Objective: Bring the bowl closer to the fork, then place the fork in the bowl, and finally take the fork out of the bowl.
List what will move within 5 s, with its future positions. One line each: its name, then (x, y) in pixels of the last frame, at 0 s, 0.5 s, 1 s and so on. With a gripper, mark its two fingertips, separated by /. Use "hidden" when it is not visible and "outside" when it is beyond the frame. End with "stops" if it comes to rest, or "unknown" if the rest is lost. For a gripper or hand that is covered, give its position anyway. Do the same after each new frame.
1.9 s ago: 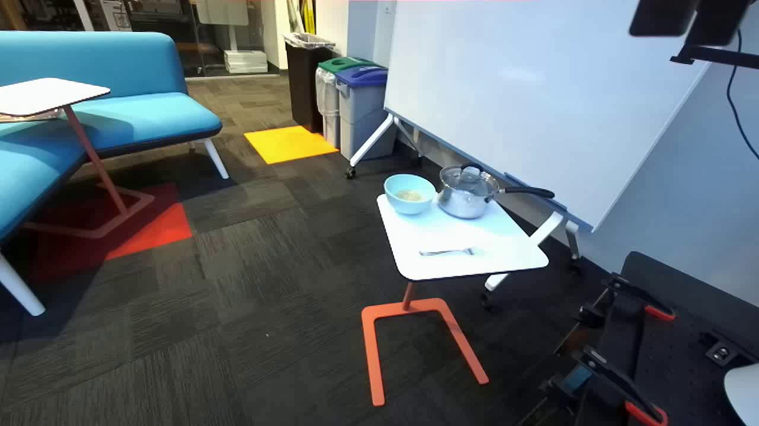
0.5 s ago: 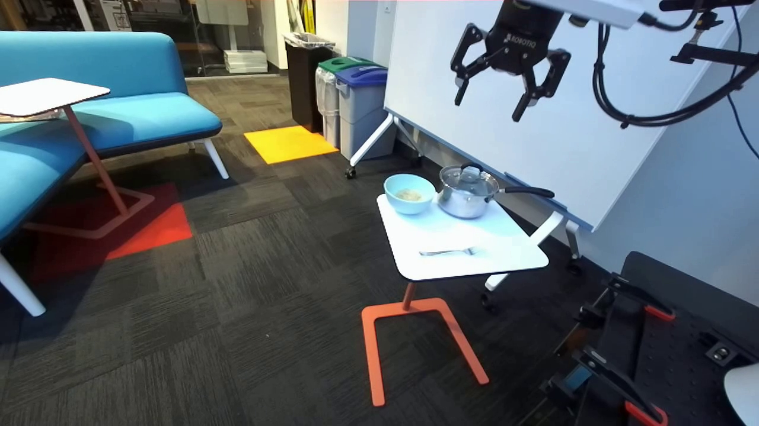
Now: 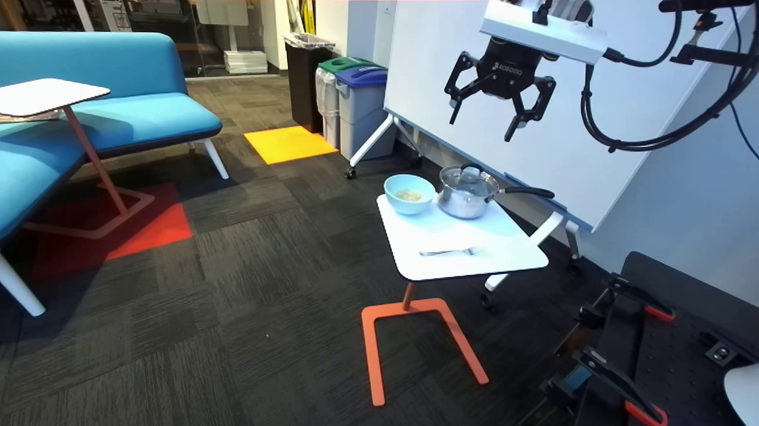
gripper: (503, 138)/(453, 122) (480, 148)/(441, 130) (441, 184)/(419, 164) (429, 203)/(419, 181) (430, 208)/(419, 186) (429, 216)/(419, 194) (423, 208)/(418, 194) (419, 202)/(418, 200) (418, 202)/(418, 201) (415, 205)/(415, 204) (426, 221)/(425, 220)

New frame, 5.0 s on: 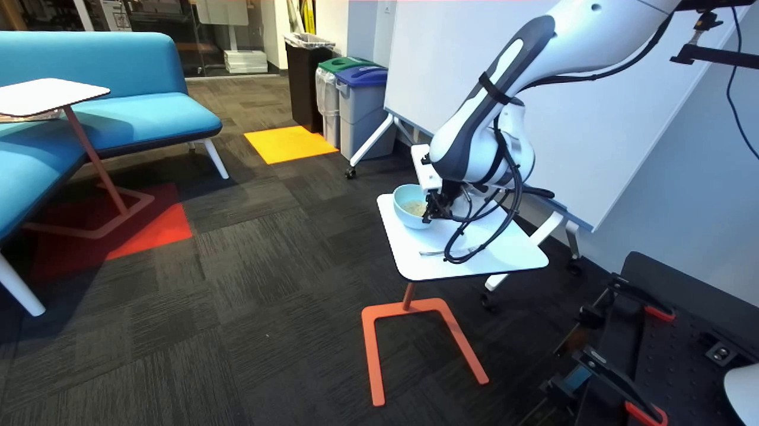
light blue bowl: (419, 206) (437, 217) (442, 219) stops
gripper: (426, 221)/(425, 220) (444, 233)/(444, 231) (453, 235)/(453, 233) (455, 239)/(452, 231) (460, 239)/(451, 215) (469, 227)/(455, 197) (471, 234)/(449, 203) (468, 252)/(444, 222) (451, 266)/(427, 238) (442, 258)/(415, 235) (441, 259)/(414, 239)

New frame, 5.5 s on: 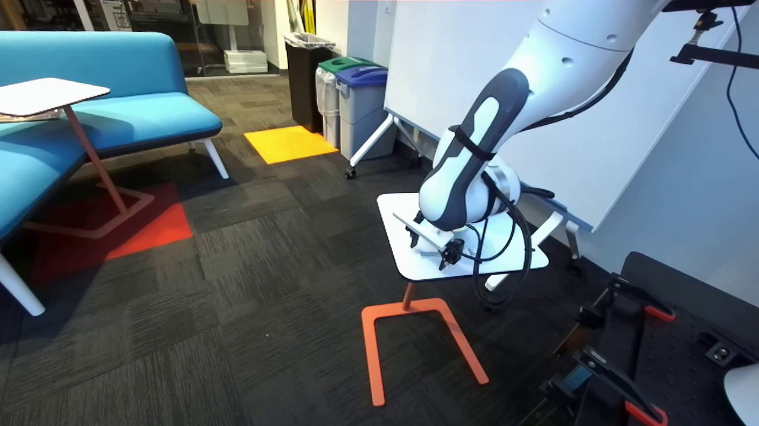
silver fork: (452, 251) (451, 248) (450, 245) (449, 243) (450, 244) (448, 247) (442, 239) (439, 212) (436, 185) (436, 178) (438, 174)
gripper: (441, 266)/(414, 246) (442, 264)/(417, 244) (431, 256)/(419, 245) (425, 250)/(420, 246) (426, 253)/(421, 249) (426, 257)/(421, 253) (421, 250)/(417, 245) (415, 221)/(412, 216) (418, 172)/(417, 167) (424, 165)/(424, 159) (426, 160)/(426, 156)

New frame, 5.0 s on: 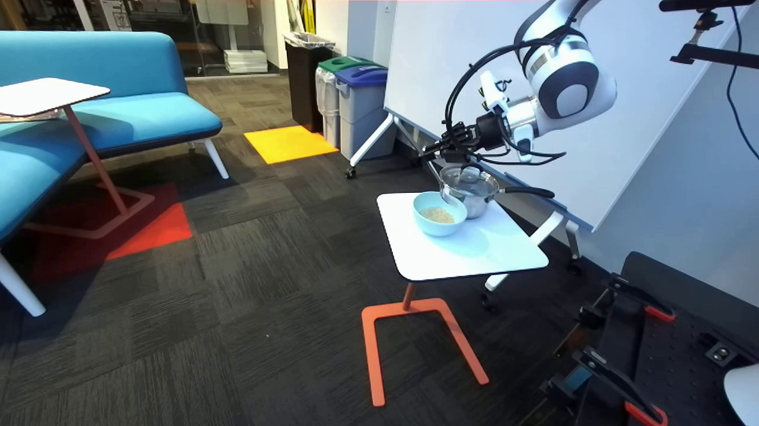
silver fork: (438, 174) (440, 175) (432, 185) (432, 191) (430, 188) (427, 184) (426, 188) (424, 192) (423, 195) (430, 196) (433, 195)
gripper: (426, 160)/(426, 156) (432, 156)/(433, 152) (424, 160)/(425, 157) (424, 171)/(426, 168) (428, 169)/(430, 166) (423, 161)/(425, 158) (420, 164)/(422, 161) (418, 168)/(419, 165) (418, 174)/(419, 171) (424, 176)/(426, 173) (428, 173)/(429, 170)

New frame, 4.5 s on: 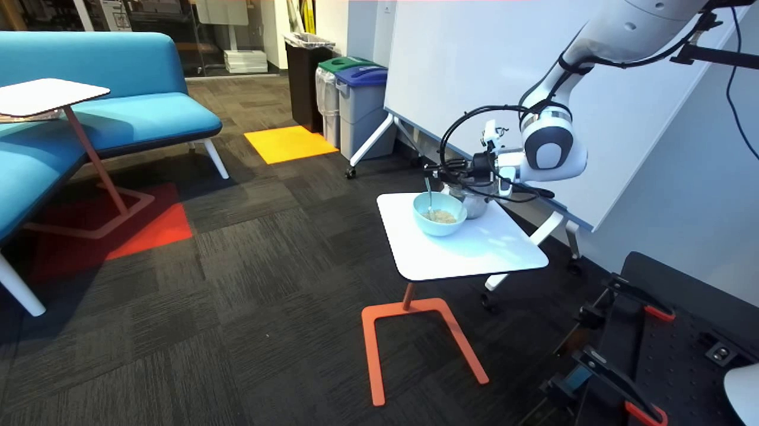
gripper: (425, 176)/(427, 173) (427, 173)/(429, 170) (420, 169)/(421, 166) (415, 177)/(416, 174) (415, 192)/(415, 184) (422, 200)/(418, 179) (439, 194)/(425, 169) (440, 195)/(425, 170) (430, 190)/(422, 168) (413, 194)/(412, 176) (404, 198)/(406, 181)

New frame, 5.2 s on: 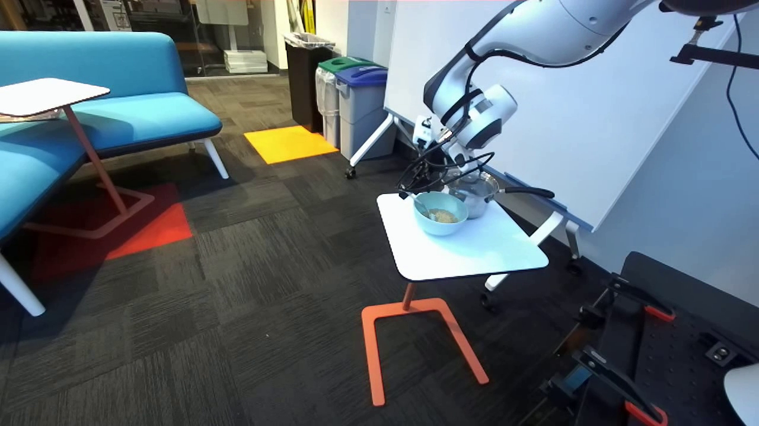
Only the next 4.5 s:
gripper: (402, 198)/(405, 183) (402, 195)/(402, 189) (404, 189)/(404, 188) (402, 167)/(403, 166) (406, 161)/(407, 157) (417, 180)/(416, 166) (422, 192)/(420, 174) (417, 198)/(417, 186) (415, 193)/(415, 191) (415, 192)/(415, 191)

